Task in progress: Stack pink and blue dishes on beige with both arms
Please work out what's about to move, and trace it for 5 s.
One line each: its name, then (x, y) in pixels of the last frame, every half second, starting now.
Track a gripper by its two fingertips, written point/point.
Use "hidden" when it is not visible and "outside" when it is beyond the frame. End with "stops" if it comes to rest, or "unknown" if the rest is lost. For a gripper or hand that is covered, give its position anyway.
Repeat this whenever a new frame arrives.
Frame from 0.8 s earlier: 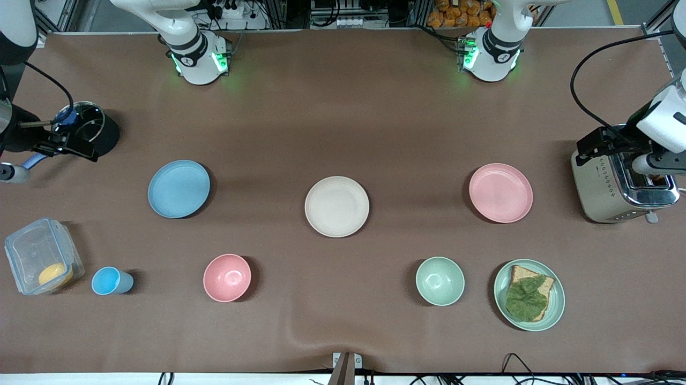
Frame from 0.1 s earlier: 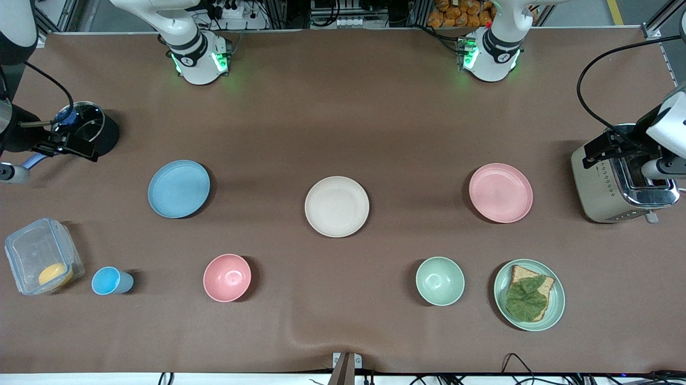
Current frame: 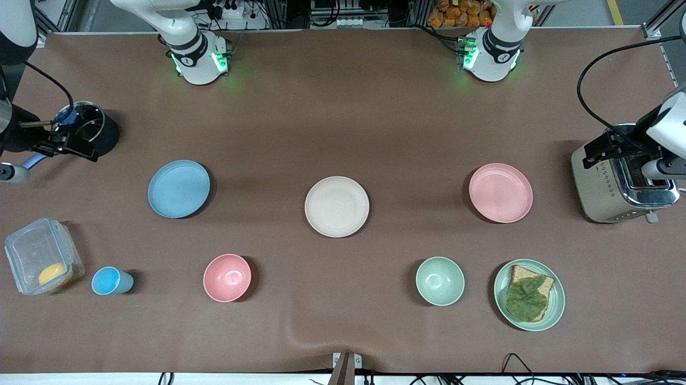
blue plate: (179, 189) (179, 189) (179, 189) (179, 189) (179, 189) (179, 189) (179, 189) (179, 189) (176, 191) (169, 191) (159, 184)
pink plate: (501, 192) (501, 192) (501, 192) (501, 192) (501, 192) (501, 192) (501, 192) (501, 192) (496, 196) (489, 203) (447, 221)
robot's left gripper: (585, 166)/(628, 167) (584, 166)/(628, 167) (583, 167)/(626, 168) (583, 168)/(626, 169) (581, 168)/(623, 169) (553, 183)/(589, 185) (528, 195)/(555, 203) (518, 199)/(537, 212) (524, 205)/(527, 207) (516, 215)/(517, 215) (485, 224)/(486, 224)
robot's right gripper: (55, 153)/(95, 158) (55, 153)/(95, 157) (57, 154)/(96, 158) (52, 153)/(91, 157) (63, 180)/(94, 182) (111, 191)/(136, 190) (131, 200)/(155, 197) (145, 201)/(162, 198) (155, 200)/(156, 199) (138, 198)/(139, 198) (123, 191)/(124, 191)

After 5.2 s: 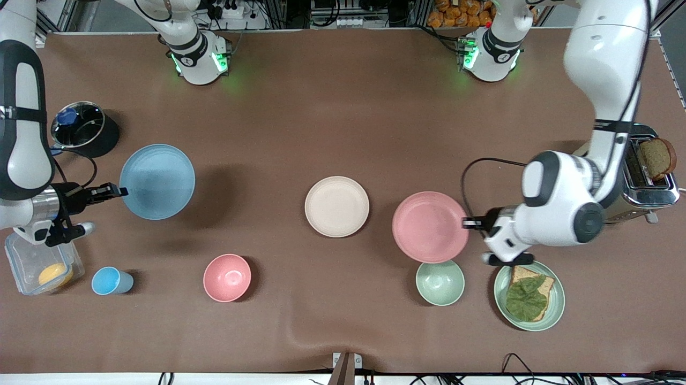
blue plate: (156, 182) (159, 182) (165, 181) (179, 182) (228, 186) (297, 202) (329, 200) (338, 201) stops
pink plate: (431, 227) (363, 220) (348, 206) (339, 199) (338, 205) (338, 205) (338, 205) hidden hidden hidden hidden
robot's left gripper: (463, 224)/(464, 224) (392, 217)/(393, 217) (371, 202)/(372, 202) (365, 198)/(368, 198) (370, 215)/(394, 217) (429, 222)/(464, 223) (496, 182)/(539, 182) (571, 177)/(612, 174) (574, 166)/(615, 163) stops
robot's right gripper: (125, 191)/(125, 191) (126, 191)/(127, 191) (131, 191)/(132, 191) (143, 190)/(144, 190) (196, 193)/(197, 193) (267, 204)/(267, 204) (303, 201)/(303, 201) (298, 202)/(310, 202) (256, 213)/(281, 214) (172, 215)/(202, 218) (108, 202)/(142, 204)

